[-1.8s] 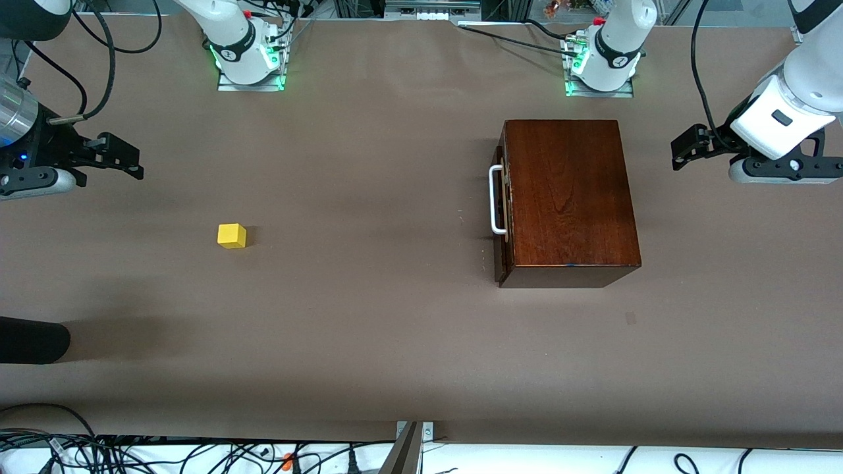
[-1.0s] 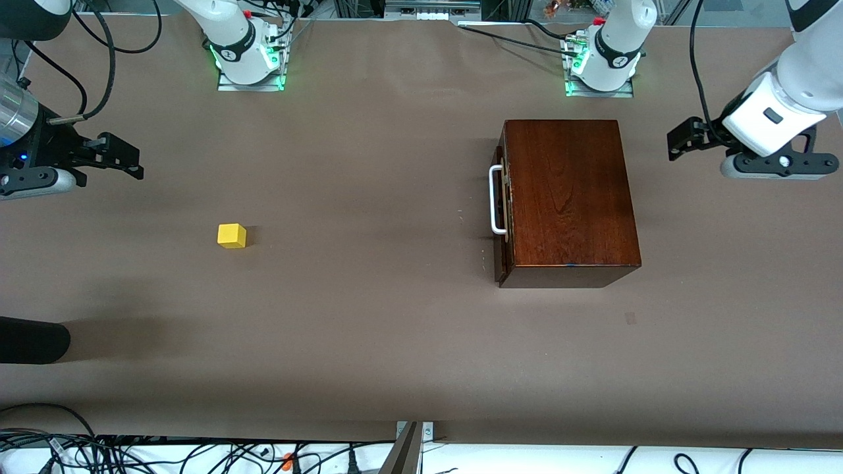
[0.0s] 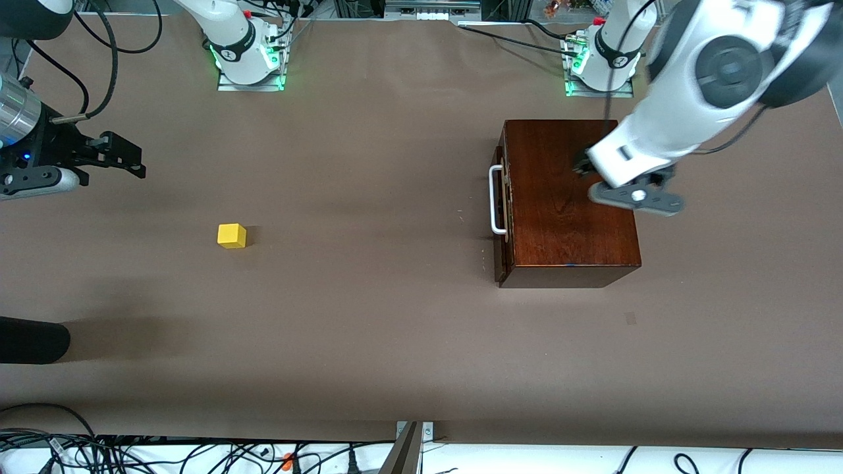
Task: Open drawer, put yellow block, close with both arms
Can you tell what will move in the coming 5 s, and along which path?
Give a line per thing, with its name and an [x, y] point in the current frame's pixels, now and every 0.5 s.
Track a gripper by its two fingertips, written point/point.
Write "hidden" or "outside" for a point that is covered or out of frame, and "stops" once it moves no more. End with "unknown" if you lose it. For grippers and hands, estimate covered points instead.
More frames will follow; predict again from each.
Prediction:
robot's left gripper: [584, 174]/[632, 183] [497, 188]/[540, 195] [463, 184]/[501, 185] [461, 194]/[497, 195] [464, 203]/[499, 204] [462, 206]/[496, 208] [452, 210]/[487, 212] [437, 209]/[474, 210] [430, 209]/[467, 210] stops
robot's right gripper: [89, 180]/[141, 174] [89, 180]/[141, 173] [89, 180]/[141, 173] [89, 180]/[141, 173] [89, 180]/[141, 173] [89, 179]/[141, 173] [92, 182]/[144, 175] [116, 196]/[164, 190] [149, 220]/[192, 214] [186, 244]/[223, 239] [202, 247]/[237, 242]

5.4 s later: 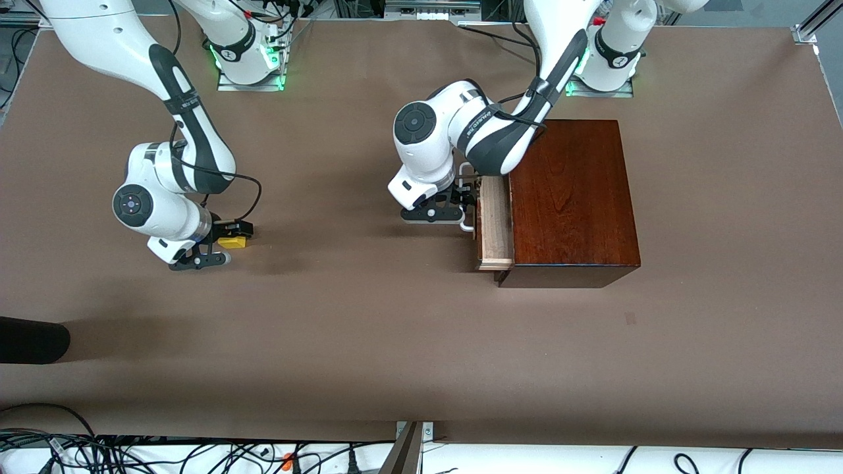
yellow block: [232, 236] [234, 236] [234, 238] [251, 237] [317, 215] [404, 181] [469, 165] [492, 178] stops
robot's left gripper: [426, 206]/[463, 207] [430, 196]/[466, 195] [437, 183]/[478, 182] [531, 189]/[583, 191] [639, 191]/[695, 197] [670, 190]/[723, 195] [676, 183]/[730, 187] stops
robot's right gripper: [213, 239]/[247, 234] [222, 237]/[244, 234] [223, 238]/[242, 236] [235, 241]/[255, 236] [295, 226]/[315, 212] [404, 182]/[417, 163] [473, 168]/[480, 148] [489, 189]/[494, 169] stops

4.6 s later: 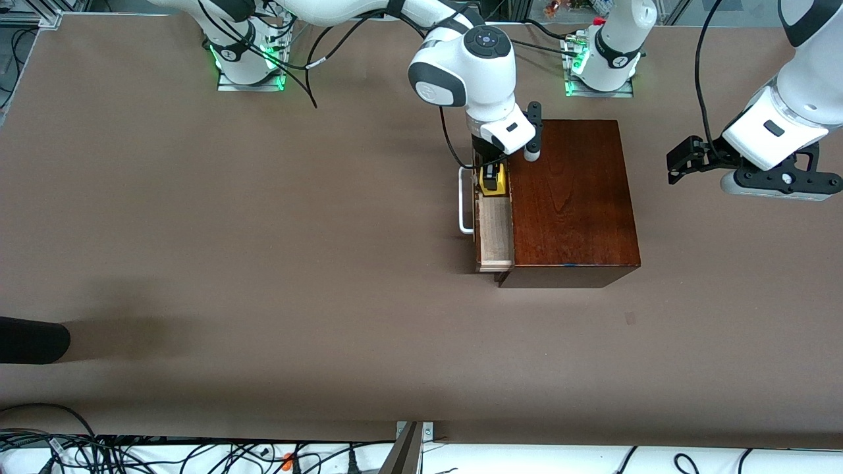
robot's left gripper: [672, 179]/[727, 184] [671, 178]/[726, 183] [671, 177]/[726, 182] [670, 175]/[725, 180] [648, 149]/[698, 160] [616, 129]/[651, 162] [509, 166]/[522, 208] [441, 175]/[439, 214] [448, 186]/[442, 221] [462, 188]/[455, 223] [485, 194]/[479, 230]
robot's right gripper: [493, 189]/[494, 170] [493, 192]/[495, 174] [493, 192]/[494, 174] [484, 197]/[487, 165] [481, 169]/[489, 134] [318, 213]/[353, 174] [184, 200]/[233, 169] [110, 169]/[161, 149] [103, 171]/[154, 158] [82, 174]/[135, 163] [82, 176]/[135, 165]

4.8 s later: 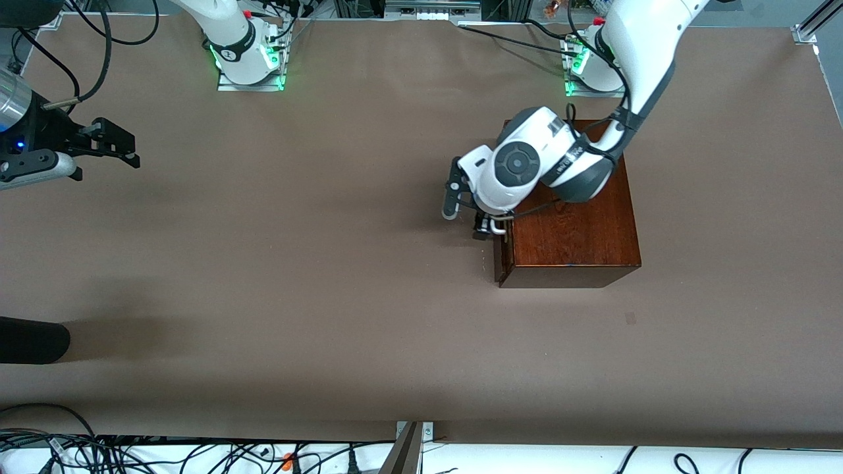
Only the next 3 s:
robot's left gripper: [483, 194]/[477, 229] [483, 193]/[477, 229] [496, 164]/[502, 205] [598, 189]/[629, 222] [651, 162]/[705, 178] [692, 182]/[752, 190] [685, 175]/[741, 179]

